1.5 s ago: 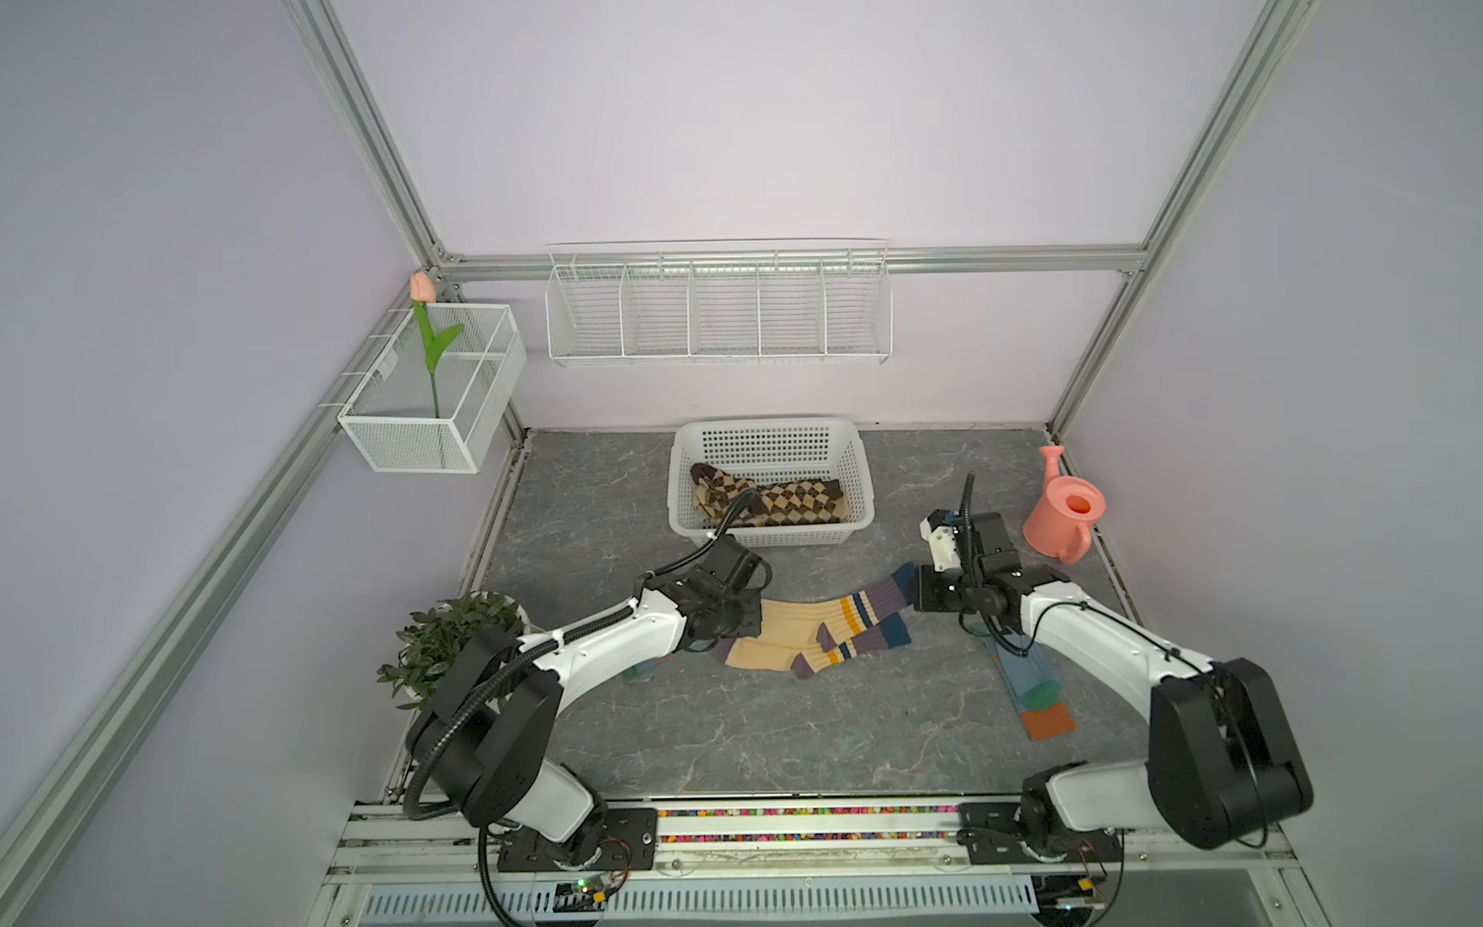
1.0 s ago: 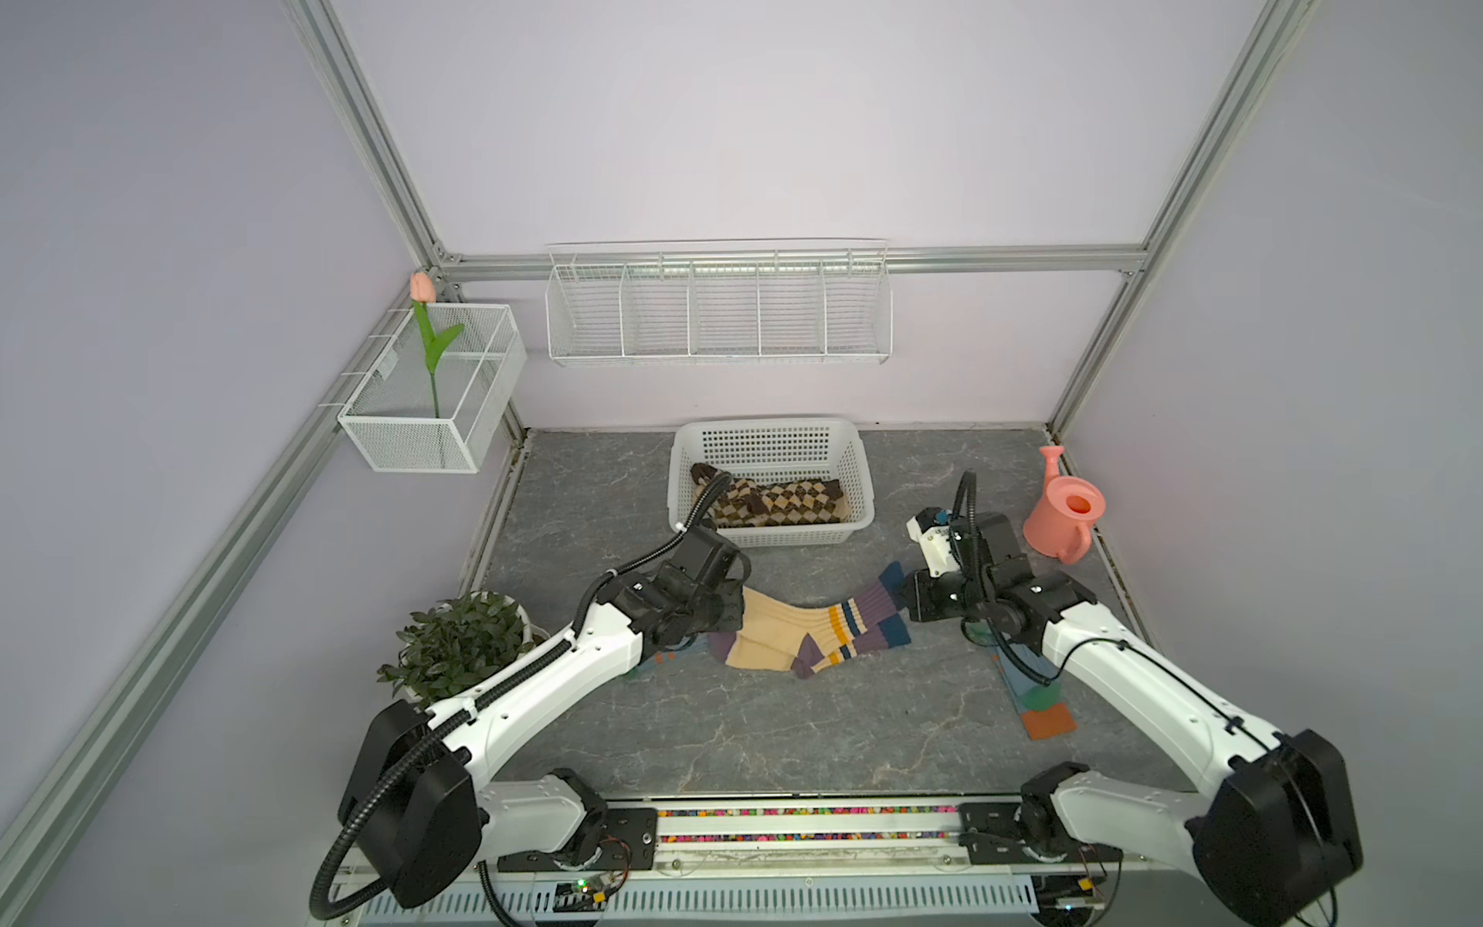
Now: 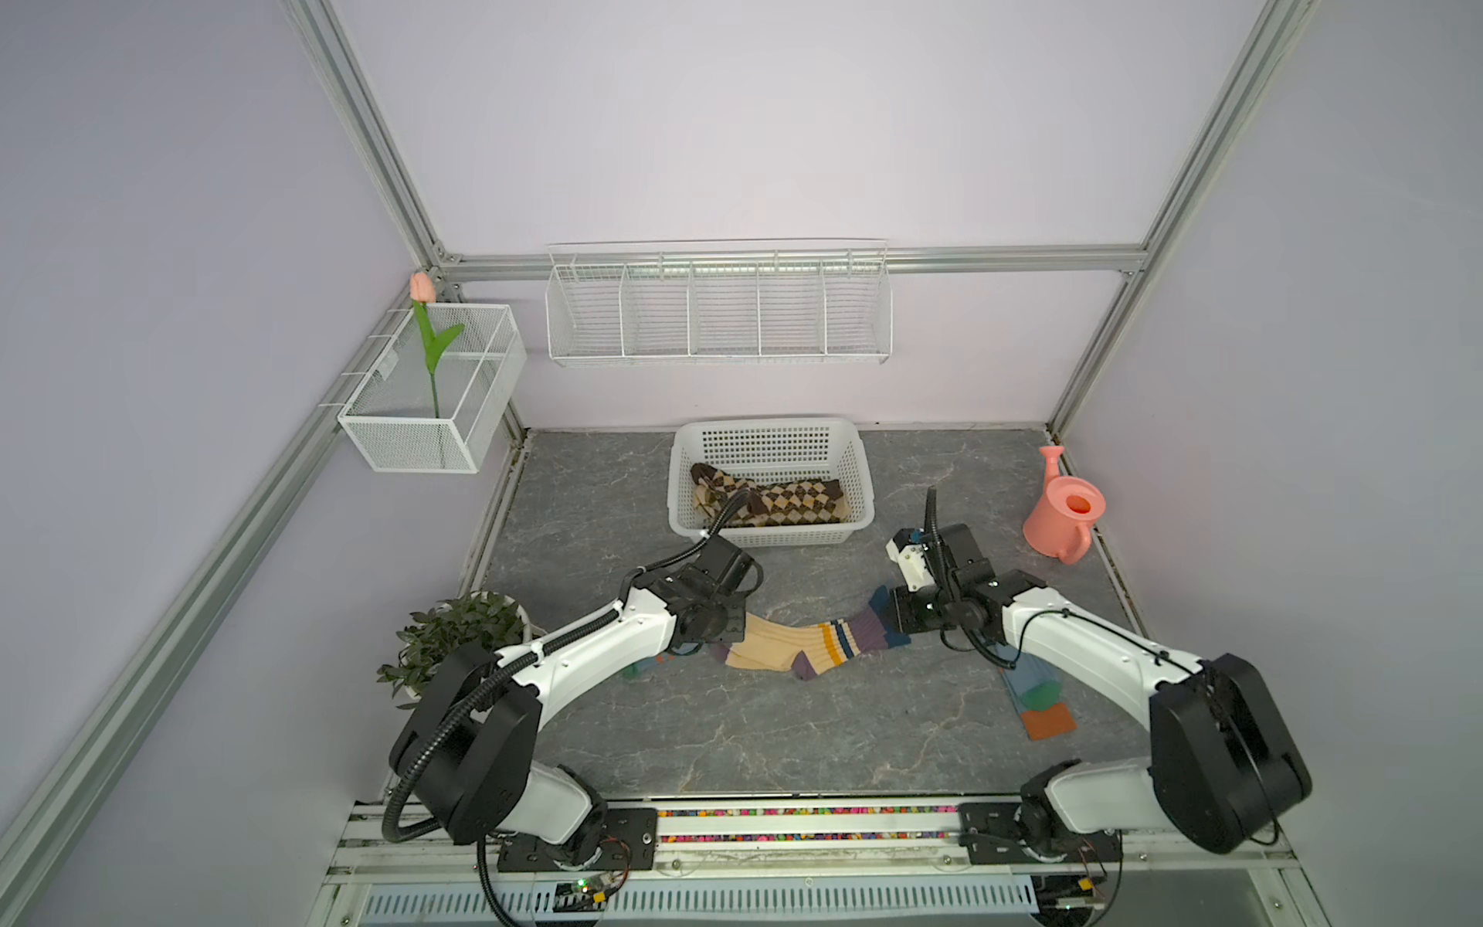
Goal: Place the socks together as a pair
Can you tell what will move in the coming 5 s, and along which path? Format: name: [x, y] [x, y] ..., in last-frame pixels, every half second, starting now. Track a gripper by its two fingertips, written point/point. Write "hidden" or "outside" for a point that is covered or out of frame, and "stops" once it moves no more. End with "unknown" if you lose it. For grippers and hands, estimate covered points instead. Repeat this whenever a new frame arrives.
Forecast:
tan and purple striped sock: [813, 635] [812, 637] [811, 639] [811, 640] [811, 639] [808, 617] [796, 527] [782, 477] [773, 487] stops
tan and purple striped sock: [811, 647] [811, 647] [811, 647] [811, 647] [811, 645] [808, 622] [796, 531] [782, 482] [773, 491] stops
robot's left gripper: [723, 623]/[723, 623] [717, 625]/[719, 625] [698, 631]/[716, 632] [700, 643]/[724, 644] [723, 647]/[725, 647] [724, 625]/[725, 625] [729, 520]/[730, 520] [706, 452]/[707, 452] [699, 463]/[700, 463] [692, 476]/[715, 476] [669, 451]/[715, 449]
robot's right gripper: [881, 609]/[885, 609] [879, 618]/[889, 617] [878, 614]/[903, 611] [877, 620]/[906, 616] [878, 626]/[892, 623] [878, 607]/[882, 607] [864, 499]/[867, 498] [835, 449]/[838, 448] [829, 464]/[832, 464] [819, 472]/[839, 469] [827, 455]/[857, 446]

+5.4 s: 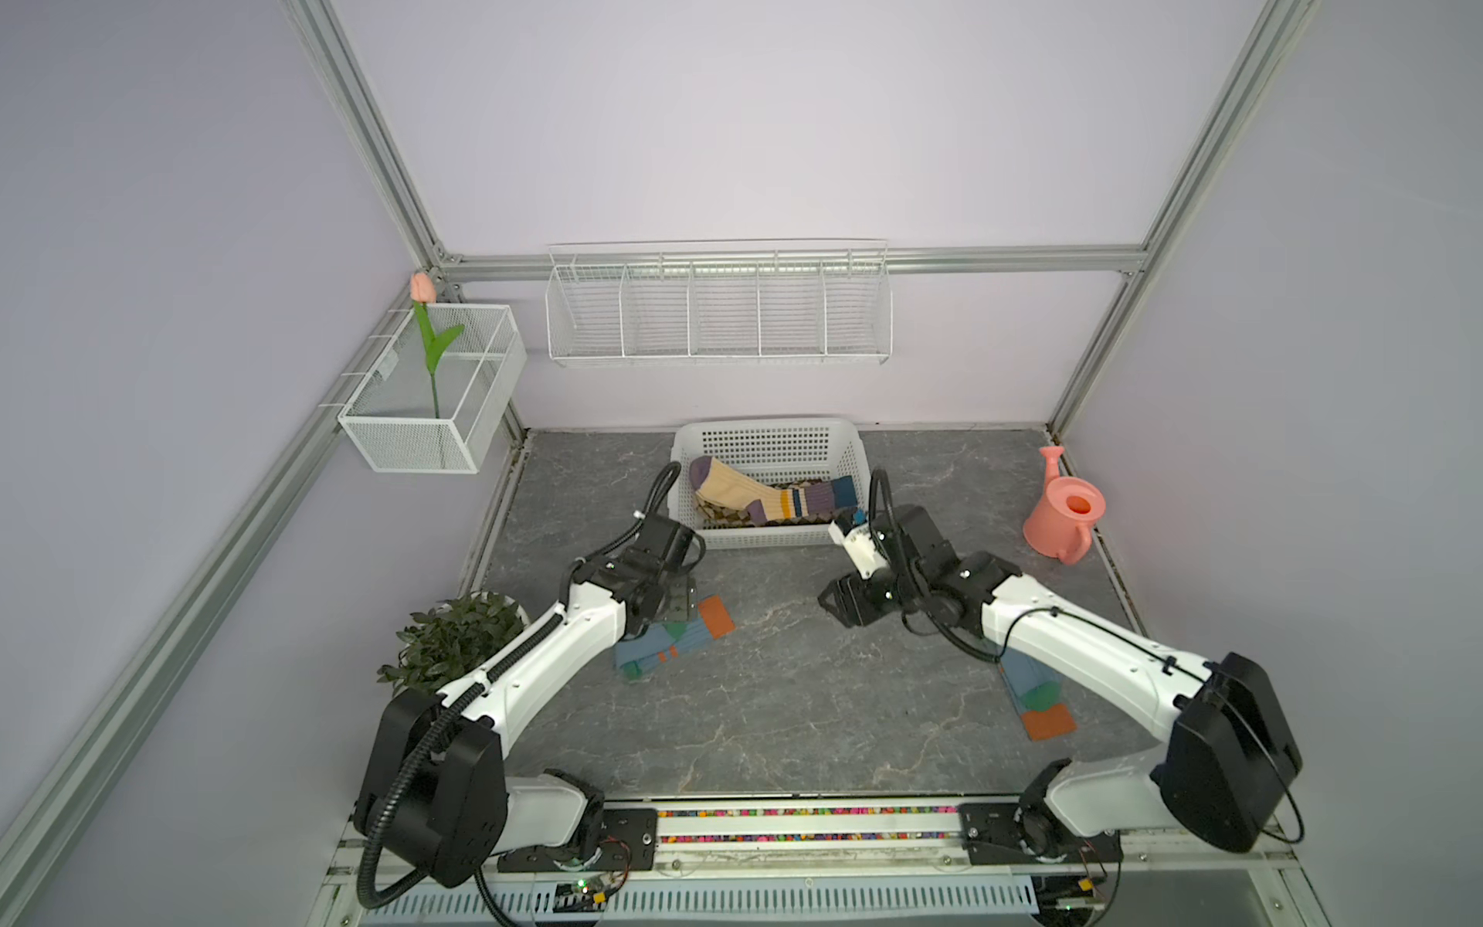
blue sock with orange cuff: [672, 630] [678, 628] [736, 645] [779, 658] [779, 658] [775, 657] stops
robot's left gripper: [633, 600]/[683, 597] [655, 626]/[702, 622] [755, 635]/[800, 641] [779, 623]/[814, 629] [779, 650]/[799, 655] [789, 656]/[790, 656] [779, 622]/[779, 622] [766, 640]/[775, 642] [767, 649]/[767, 649] [772, 658]/[787, 662] [780, 654]/[780, 654]
robot's right gripper: [820, 595]/[848, 582] [820, 626]/[846, 612] [832, 623]/[859, 610] [874, 617]/[904, 607] [899, 614]/[930, 609] [894, 618]/[923, 613] [874, 636]/[901, 627] [831, 634]/[858, 625] [812, 638]/[838, 628] [821, 635]/[848, 626] [823, 635]/[849, 625]

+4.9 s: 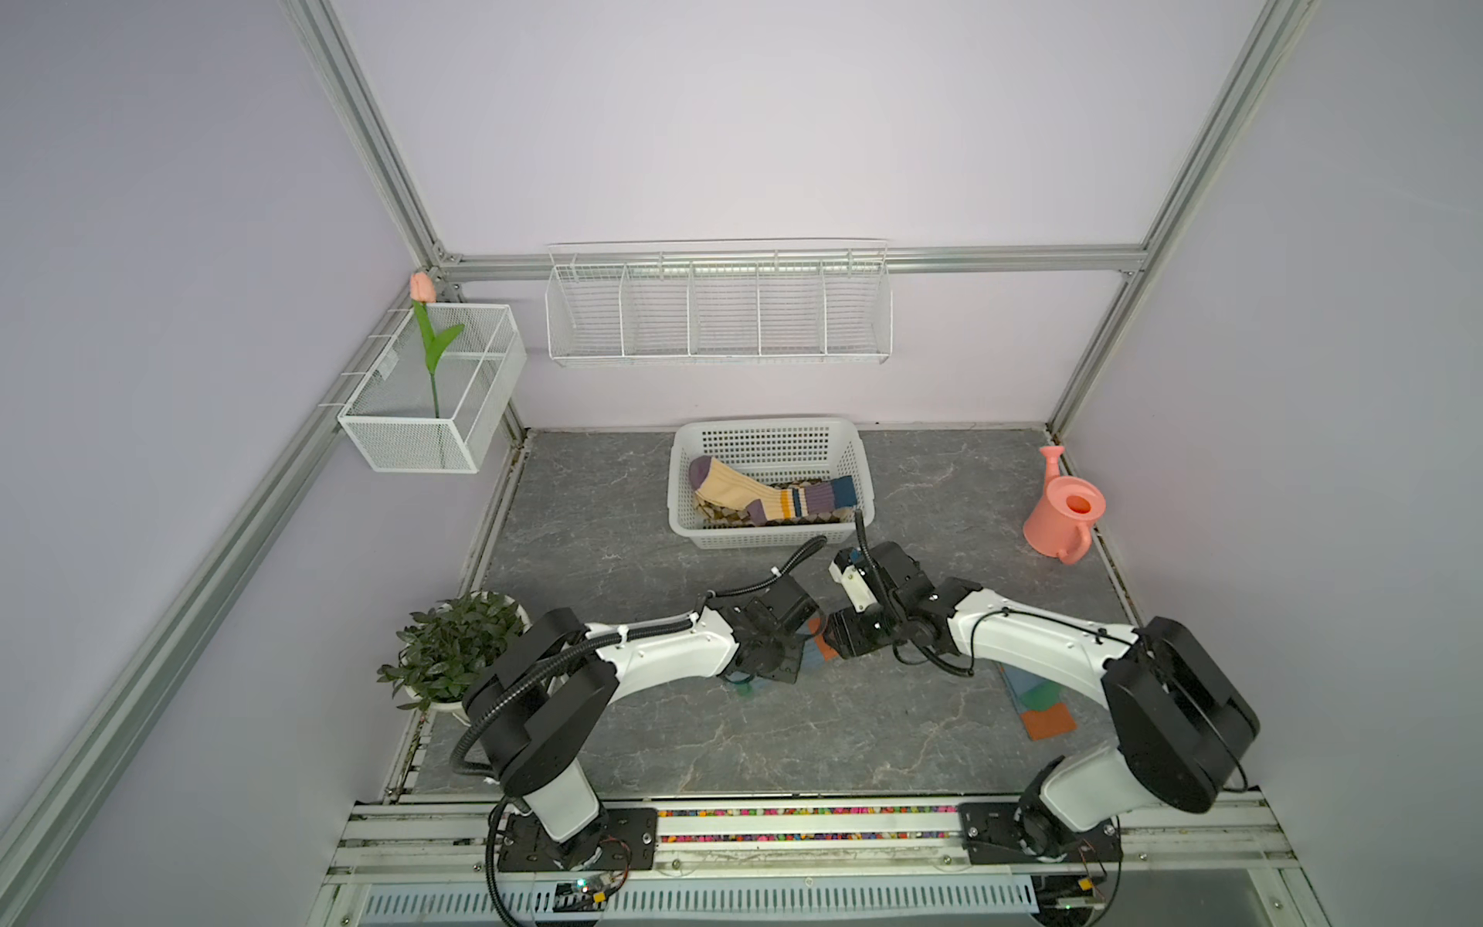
blue sock with orange cuff: [1027, 679] [1027, 679] [1027, 679] [1027, 679] [1027, 679] [1013, 671] [927, 650] [867, 635] stops
robot's left gripper: [780, 660]/[781, 660] [755, 637]/[755, 637] [676, 649]/[702, 647] [678, 644]/[718, 641] [722, 645]/[758, 646] [729, 647]/[764, 649] [738, 631]/[772, 633] [761, 620]/[796, 626] [841, 617]/[872, 633] [887, 637]/[909, 652] [888, 644]/[888, 645]
robot's right gripper: [824, 634]/[851, 624] [814, 643]/[838, 633] [847, 645]/[871, 635] [921, 613]/[956, 609] [970, 622]/[1007, 624] [982, 630]/[984, 630] [895, 588]/[898, 588] [850, 593]/[873, 590] [959, 581]/[982, 590] [959, 590]/[980, 601] [950, 586]/[969, 595]

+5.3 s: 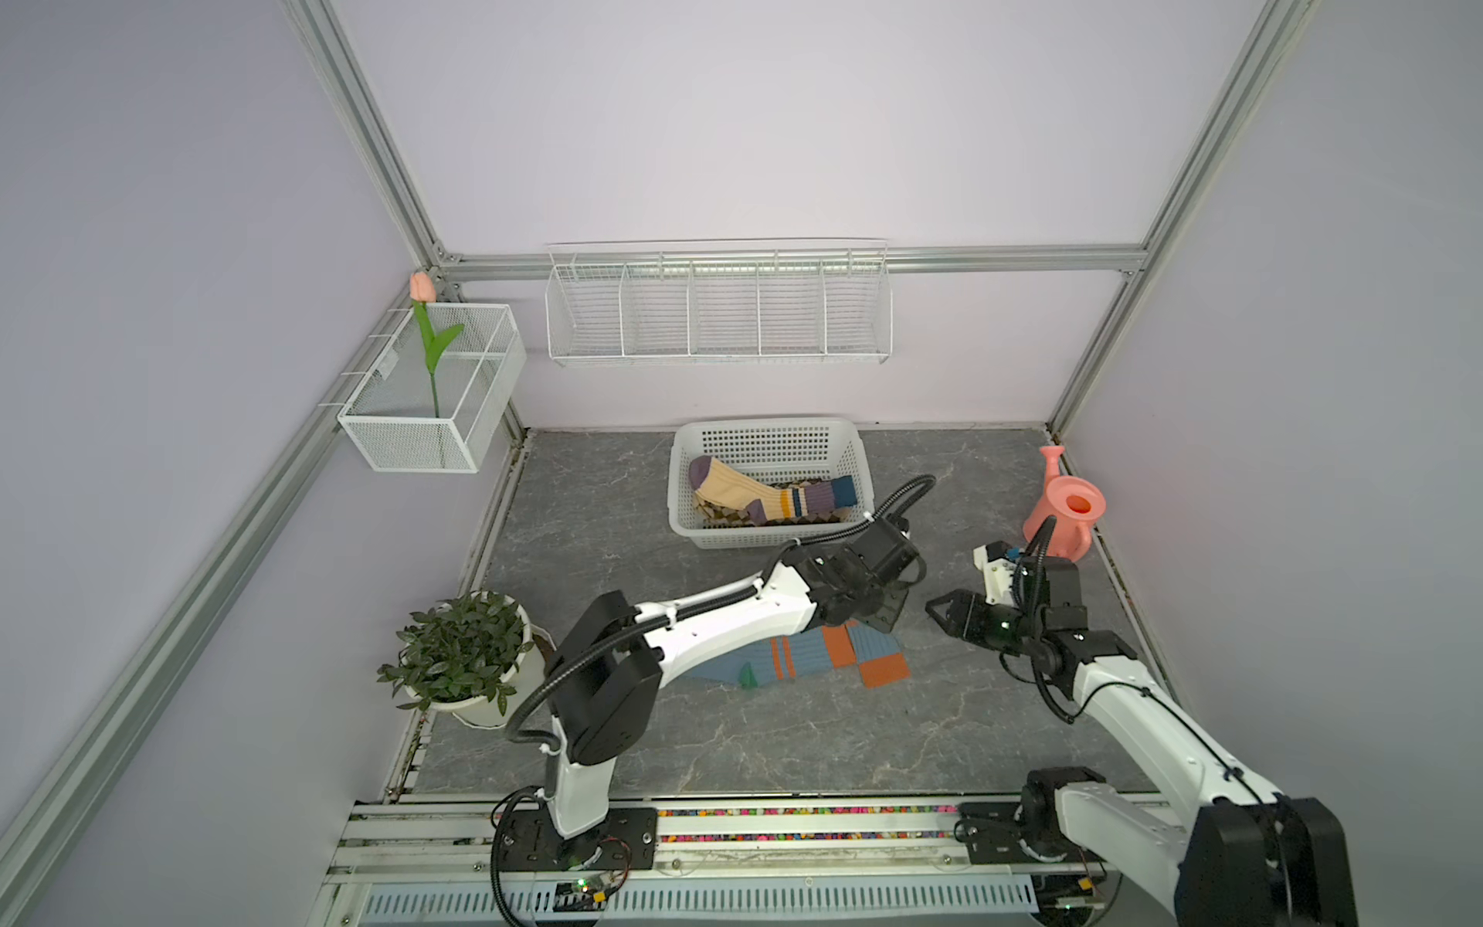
blue sock with orange cuff: [874, 640] [869, 630] [865, 627] [858, 610] [848, 584] [827, 611] [810, 641] [793, 670] [785, 658] stops
robot's left gripper: [884, 599]/[884, 599] [833, 580]/[833, 581] [834, 576]/[835, 576] [833, 571]/[833, 571] [791, 560]/[791, 560] [734, 623]/[735, 623] [733, 648]/[734, 648] [737, 669]/[737, 669] [739, 637]/[740, 637] [740, 639]/[740, 639] [758, 643]/[758, 643]
robot's right gripper: [927, 604]/[946, 611] [883, 644]/[905, 645] [890, 657]/[915, 655] [891, 656]/[895, 655] [911, 610]/[912, 610] [862, 641]/[863, 640] [853, 662]/[854, 660] [850, 654]/[852, 652] [838, 633]/[839, 632] stops

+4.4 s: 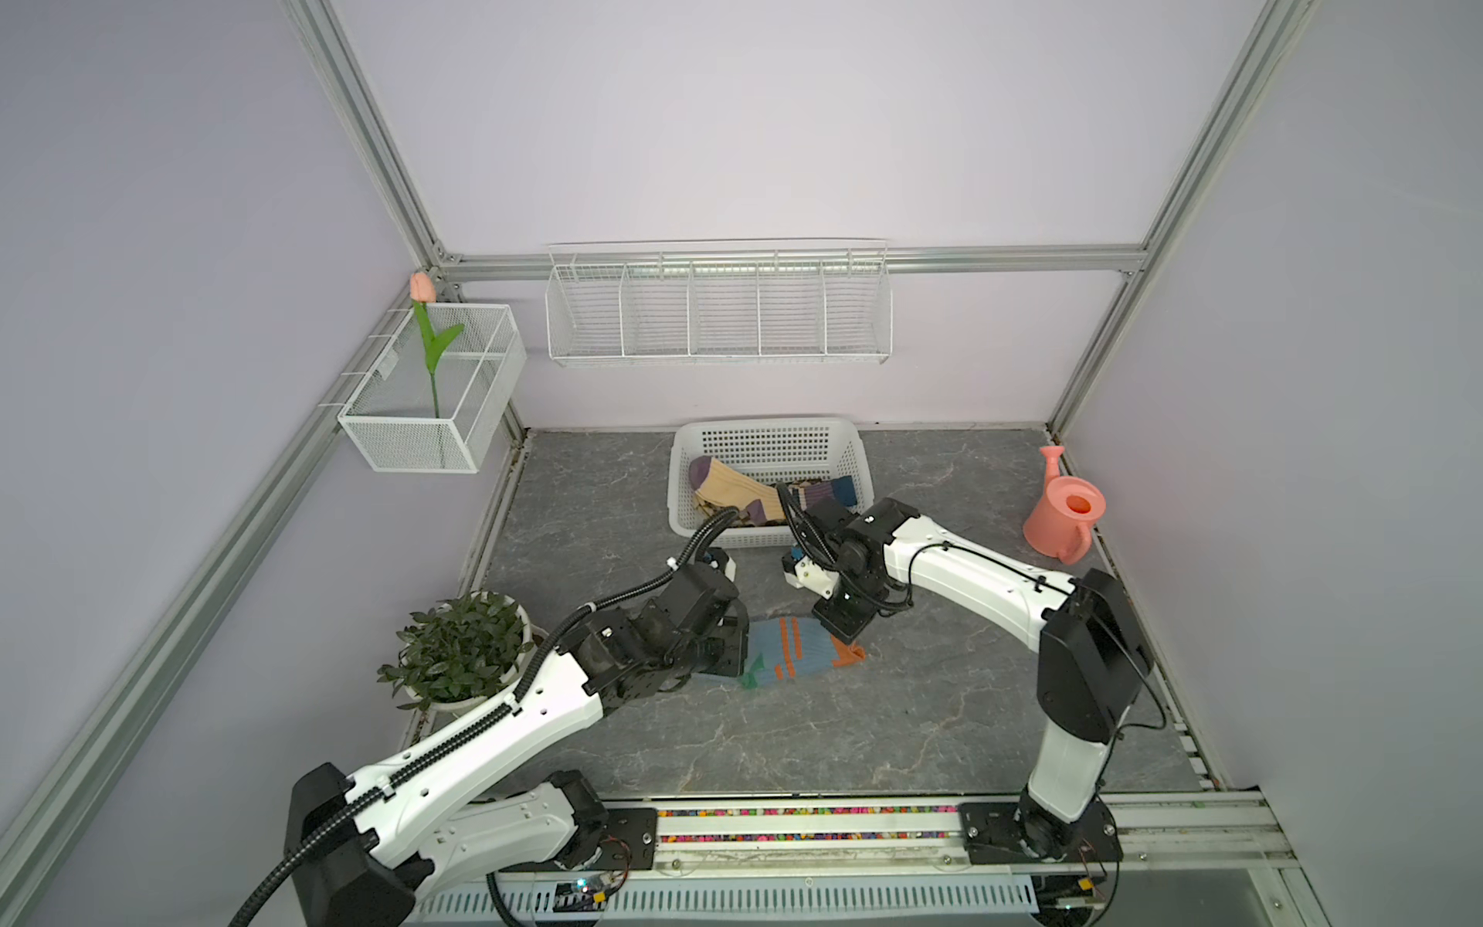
robot's left gripper: [740, 639]/[741, 639] [755, 641]/[756, 641] [757, 663]/[758, 663] [740, 652]/[740, 652] [719, 638]/[720, 638] [704, 637]/[708, 638] [681, 627]/[706, 631] [646, 652]/[672, 651] [647, 667]/[672, 662] [678, 648]/[679, 648] [679, 638]/[680, 638]
robot's right gripper: [835, 630]/[836, 629] [845, 629]/[846, 628] [842, 640]/[843, 639] [838, 640]/[839, 638] [827, 638]/[829, 637] [825, 634]/[833, 627] [835, 613]/[851, 598] [857, 613]/[880, 603] [836, 625]/[856, 619] [841, 627]/[844, 626] [843, 642]/[863, 636]

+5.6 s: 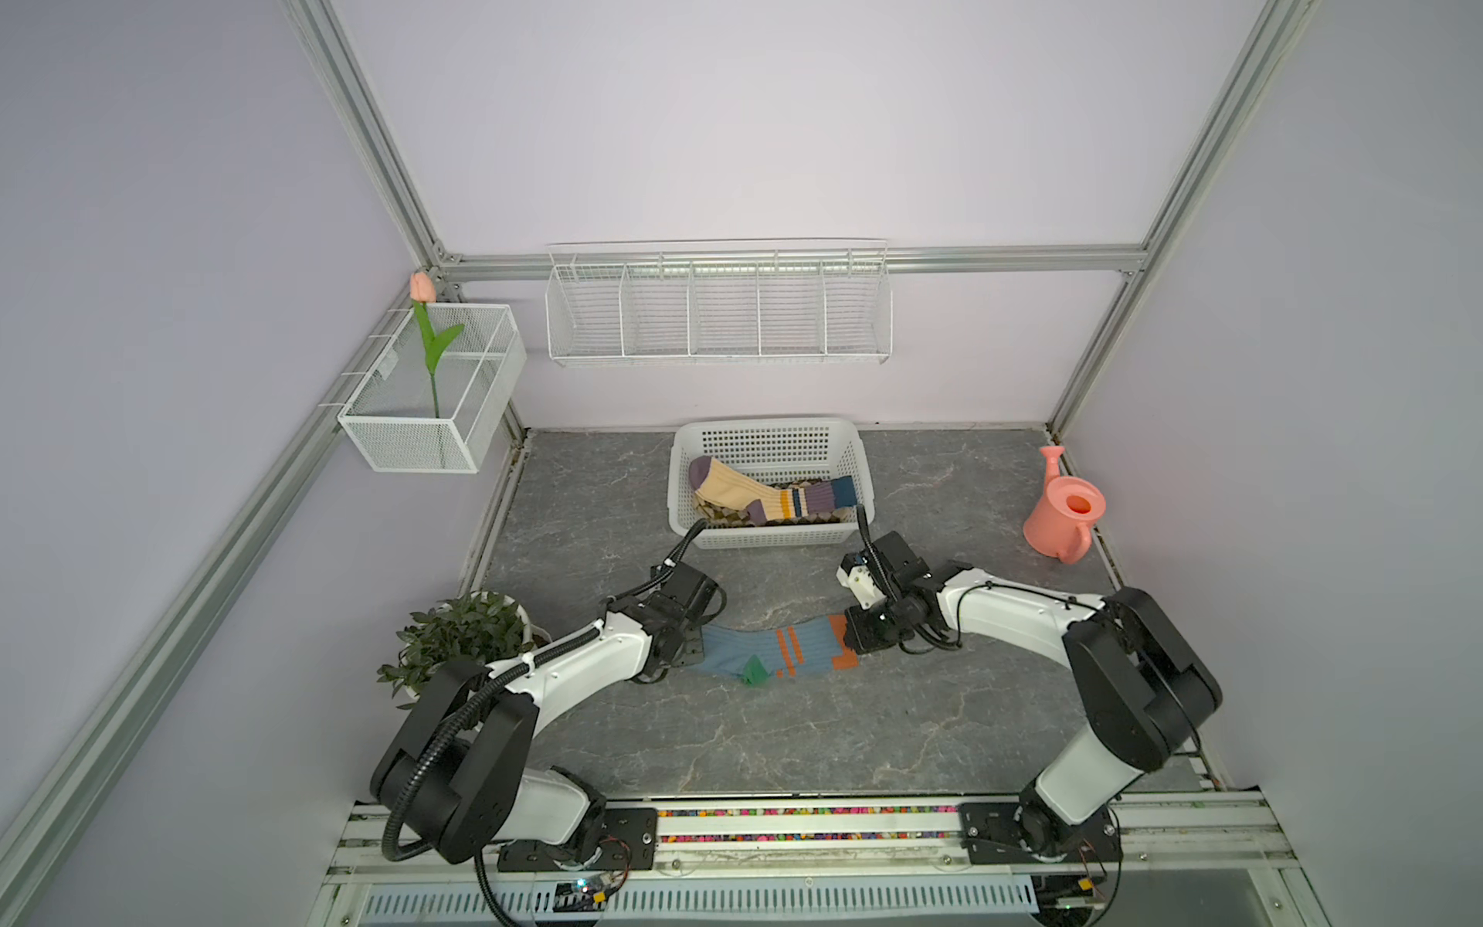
blue sock with orange cuff: [762, 656] [762, 656] [762, 656] [762, 652] [761, 647] [764, 608] [771, 539] [778, 470] [774, 480] stops
blue sock with orange cuff: [767, 651] [765, 654] [763, 654] [762, 650] [761, 645] [764, 605] [771, 537] [778, 468] [774, 478] stops
robot's left gripper: [664, 649]/[681, 647] [662, 645]/[686, 642] [642, 644]/[684, 634] [680, 630]/[680, 630] [686, 606]/[687, 606] [692, 604]/[692, 604] [719, 486]/[720, 486] [720, 433]/[721, 433] [706, 453]/[709, 453] [685, 437]/[719, 433] [599, 554]/[643, 547]
robot's right gripper: [844, 638]/[848, 638] [840, 661]/[848, 659] [830, 663]/[851, 657] [835, 654]/[841, 652] [827, 654]/[841, 650] [831, 649]/[833, 649] [852, 514]/[854, 513] [844, 447]/[846, 447] [834, 469]/[836, 469] [848, 463]/[879, 456] [942, 526]/[995, 525]

